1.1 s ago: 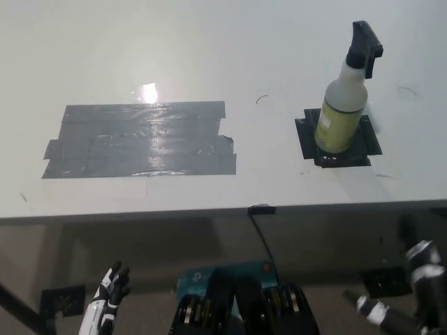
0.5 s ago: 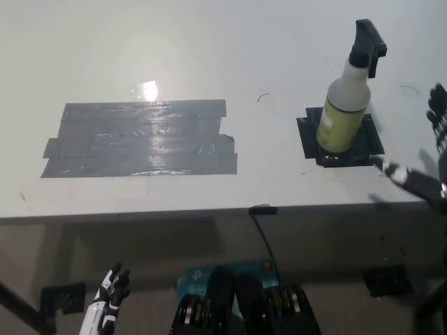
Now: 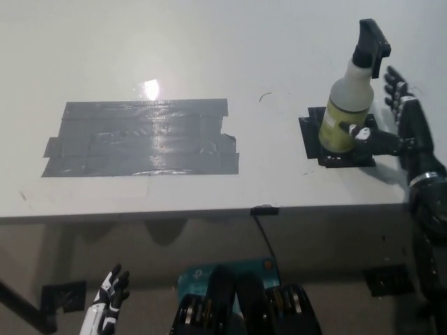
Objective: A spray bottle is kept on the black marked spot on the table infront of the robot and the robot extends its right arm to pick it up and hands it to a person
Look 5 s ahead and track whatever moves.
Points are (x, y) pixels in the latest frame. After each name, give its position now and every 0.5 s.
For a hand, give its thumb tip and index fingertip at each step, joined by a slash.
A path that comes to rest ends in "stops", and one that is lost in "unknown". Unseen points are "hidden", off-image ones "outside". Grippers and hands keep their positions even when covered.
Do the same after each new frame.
spray bottle with green label: (349, 97) (349, 97) (354, 86) (342, 65) (292, 63) (249, 76) (234, 64) (226, 52) hidden hidden hidden
left robot hand: (128, 294)/(119, 265) (128, 295)/(119, 266) (129, 294)/(120, 266) (129, 293)/(122, 265) (130, 293)/(123, 265) (130, 293)/(125, 266) (130, 290)/(125, 262) (134, 287)/(126, 259) (140, 287)/(130, 259) (144, 287)/(132, 260) (145, 287)/(133, 261)
right robot hand: (341, 125)/(389, 68) (320, 134)/(365, 91) (322, 119)/(356, 91) (310, 91)/(341, 72) (260, 93)/(291, 74) (218, 103)/(245, 92) (203, 83)/(230, 76) (195, 72)/(222, 64) (210, 69)/(230, 54) (256, 108)/(270, 79) (315, 225)/(335, 179)

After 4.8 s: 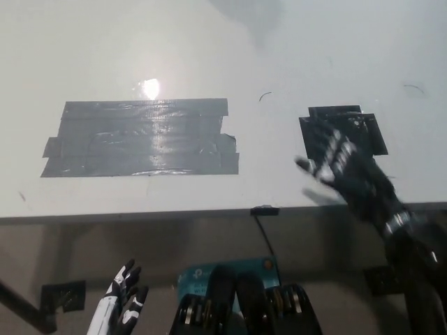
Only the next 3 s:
left robot hand: (145, 288)/(133, 260) (145, 287)/(134, 262) (144, 287)/(134, 262) (145, 288)/(135, 262) (148, 289)/(135, 262) (151, 293)/(135, 265) (152, 299)/(135, 269)
right robot hand: (297, 161)/(312, 122) (343, 320)/(369, 263) (340, 329)/(367, 272) (337, 325)/(370, 263) (335, 324)/(368, 261) (334, 325)/(366, 262) (332, 327)/(363, 265)

